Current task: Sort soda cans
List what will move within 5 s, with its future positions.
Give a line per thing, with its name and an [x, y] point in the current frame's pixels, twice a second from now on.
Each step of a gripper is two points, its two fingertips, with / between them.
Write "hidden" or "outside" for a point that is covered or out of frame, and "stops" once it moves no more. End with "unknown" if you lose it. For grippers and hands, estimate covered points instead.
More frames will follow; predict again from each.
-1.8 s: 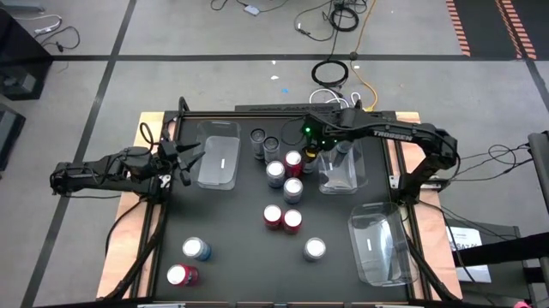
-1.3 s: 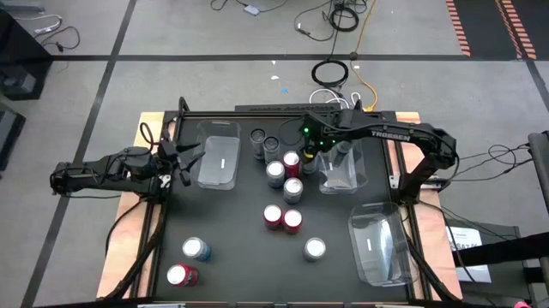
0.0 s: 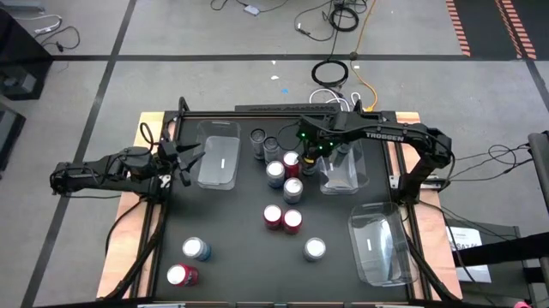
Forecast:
slim dark grey can: [309, 160] [309, 160] [310, 159] [333, 150] [329, 149] [325, 144] [326, 142] stops
robot's right gripper: [308, 161]/[323, 150] [309, 160]/[319, 154] [312, 156]/[323, 150] [331, 138]/[344, 134] [331, 142]/[344, 137] [326, 136]/[338, 131] [325, 137]/[337, 133] [325, 137]/[337, 133] [325, 137]/[338, 133] [324, 133]/[342, 128] [282, 126]/[296, 116]

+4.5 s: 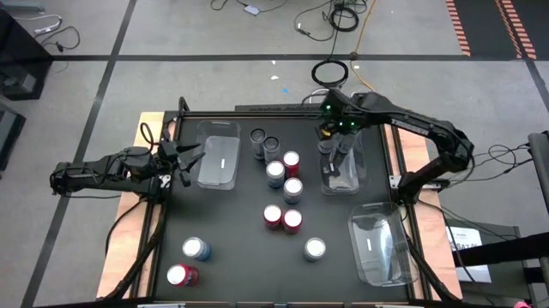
slim dark grey can: [271, 151] [271, 151] [271, 151] [271, 151] [271, 151] [271, 151] [271, 151] [276, 148] [301, 144] [335, 149] [347, 156]
robot's right gripper: [324, 133]/[342, 128] [282, 126]/[296, 116] [265, 145]/[276, 132] [264, 154]/[275, 139] [266, 149]/[277, 133] [270, 153]/[280, 138] [267, 154]/[277, 139] [270, 152]/[277, 142] [294, 130]/[305, 122] [341, 145]/[355, 142] [347, 154]/[360, 153]

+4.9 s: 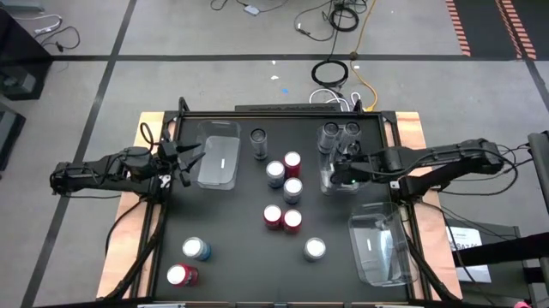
robot's right gripper: [344, 155]/[358, 153] [348, 153]/[361, 149] [345, 152]/[359, 148] [343, 155]/[358, 150] [344, 155]/[359, 149] [346, 148]/[361, 140] [335, 124]/[350, 118] [276, 146]/[284, 131] [262, 147]/[271, 134] [257, 150]/[267, 139] [255, 139]/[267, 129]

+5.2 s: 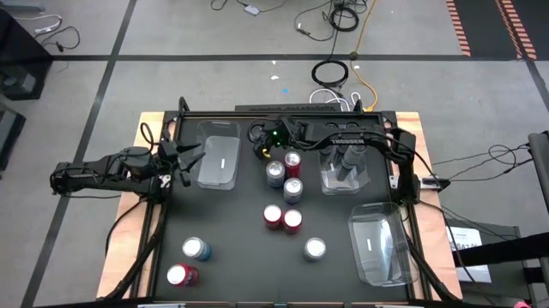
slim dark grey can: [258, 144] [258, 143] [258, 140] [281, 144] [305, 147] [328, 151] stops
robot's right gripper: [254, 139]/[265, 129] [254, 135]/[264, 125] [254, 134]/[264, 124] [253, 137]/[261, 128] [271, 126]/[281, 118] [323, 138]/[337, 133] [334, 149]/[348, 146] [321, 148]/[334, 146] [320, 149]/[336, 145] [317, 149]/[334, 143] [328, 147]/[346, 141]

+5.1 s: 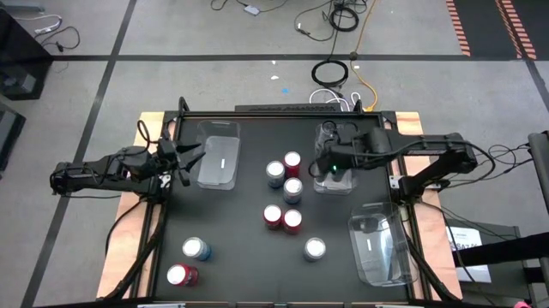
robot's left gripper: [203, 145]/[207, 153] [203, 145]/[207, 153] [204, 143]/[208, 152] [206, 144]/[210, 152] [212, 147]/[216, 154] [212, 145]/[217, 153] [209, 139]/[218, 152] [211, 138]/[220, 153] [235, 127]/[246, 141] [277, 126]/[285, 142] [291, 149]/[295, 166]
robot's right gripper: [327, 156]/[345, 150] [338, 208]/[356, 206] [342, 219]/[359, 219] [331, 210]/[347, 210] [328, 210]/[344, 208] [328, 211]/[344, 208] [328, 211]/[344, 208] [329, 211]/[345, 207] [328, 209]/[344, 205] [325, 218]/[339, 213] [329, 222]/[344, 214]

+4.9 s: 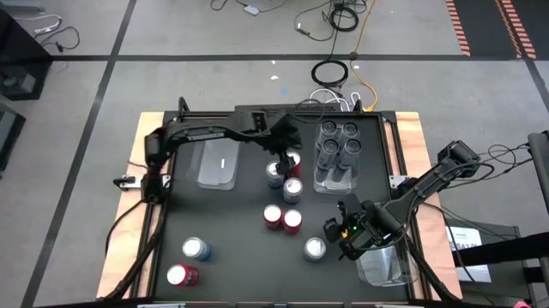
red soda can: [292, 163] [292, 163] [292, 163] [292, 163] [290, 152] [281, 136] [244, 114] [213, 122] [210, 135] [209, 139] [208, 139]
robot's left gripper: [291, 147]/[295, 163] [294, 150]/[299, 166] [293, 150]/[298, 166] [293, 151]/[298, 166] [291, 145]/[295, 159] [283, 121]/[290, 135] [238, 94]/[248, 108] [211, 109]/[223, 119] [205, 121]/[216, 129] stops
robot's right gripper: [327, 221]/[341, 213] [336, 221]/[350, 213] [335, 220]/[350, 213] [334, 221]/[349, 214] [333, 220]/[347, 213] [333, 219]/[348, 212] [331, 214]/[346, 207] [329, 211]/[344, 205] [323, 208]/[338, 204] [320, 203]/[335, 201] [316, 199]/[331, 197]

